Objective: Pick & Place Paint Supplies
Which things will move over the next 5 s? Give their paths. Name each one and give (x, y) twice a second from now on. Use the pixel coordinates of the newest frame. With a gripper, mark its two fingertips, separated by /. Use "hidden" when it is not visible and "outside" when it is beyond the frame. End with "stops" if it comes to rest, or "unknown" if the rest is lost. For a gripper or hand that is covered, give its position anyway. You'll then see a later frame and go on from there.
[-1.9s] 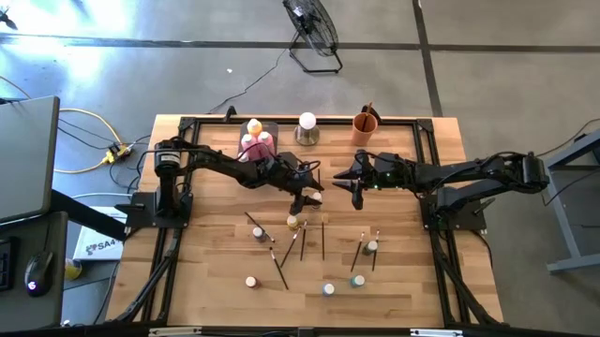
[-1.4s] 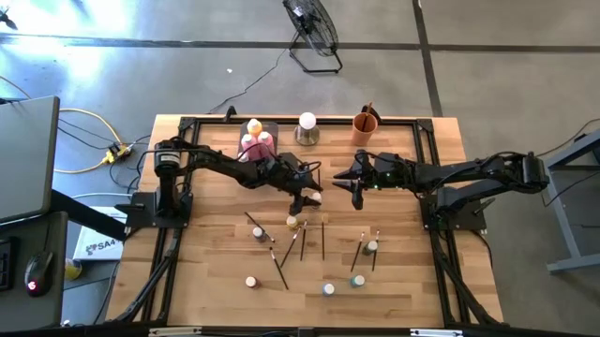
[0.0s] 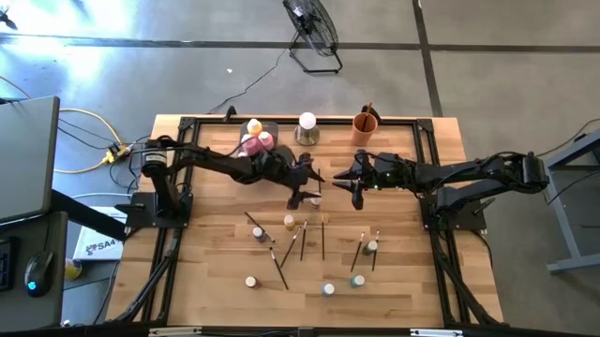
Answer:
robot's left gripper: (324, 180)/(320, 194) (318, 185)/(311, 197) (319, 189)/(313, 202) (319, 187)/(314, 200) (320, 192)/(314, 205) stops

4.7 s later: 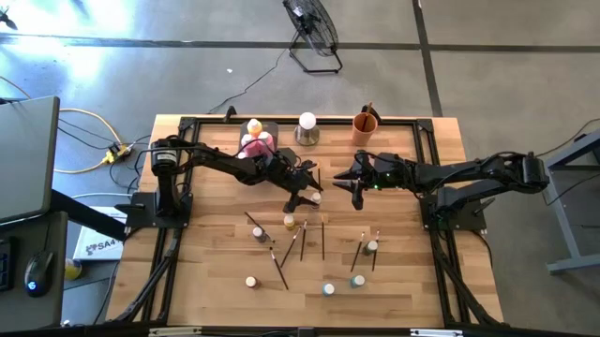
small pink paint bottle with white cap: (316, 200) (316, 200) (316, 200) (316, 200) (315, 201) (314, 192) (298, 176) (274, 160) (247, 155) (247, 158) (250, 162)
robot's left gripper: (323, 192)/(318, 205) (323, 192)/(318, 205) (323, 192)/(318, 205) (322, 195)/(319, 202) (321, 195)/(319, 202) (319, 187)/(316, 194) (307, 162)/(305, 170) (275, 148)/(277, 156) (249, 145)/(253, 151) (248, 149)/(253, 154) (251, 153)/(256, 158)

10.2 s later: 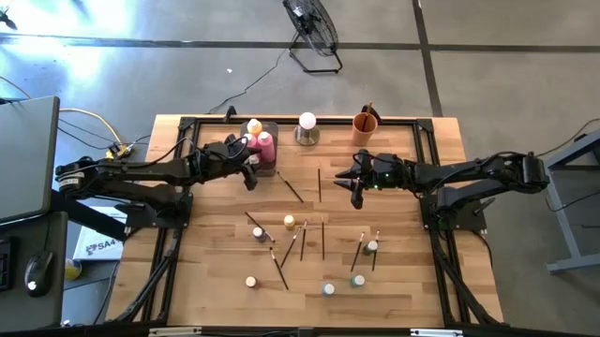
robot's left gripper: (262, 151)/(268, 161) (267, 155)/(271, 166) (267, 162)/(270, 174) (268, 171)/(271, 184) (270, 177)/(271, 190) (270, 184)/(270, 198) (267, 214)/(262, 227) (256, 228)/(250, 240) (257, 226)/(252, 239) (259, 227)/(255, 240) (263, 226)/(259, 238)

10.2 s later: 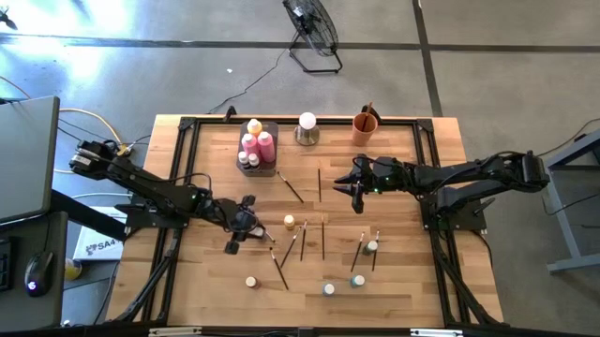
small purple paint bottle with white cap: (259, 234) (262, 205) (266, 176) (268, 159) (266, 160) (265, 160) (265, 161) (265, 162) (265, 162) (265, 162) hidden
robot's left gripper: (267, 228)/(264, 236) (273, 195)/(273, 203) (269, 156)/(272, 164) (268, 148)/(272, 155) (263, 150)/(268, 156) (265, 151)/(270, 156) (266, 153)/(270, 158) (265, 153)/(270, 159) (264, 149)/(270, 157) (266, 146)/(273, 155) (269, 147)/(275, 156)

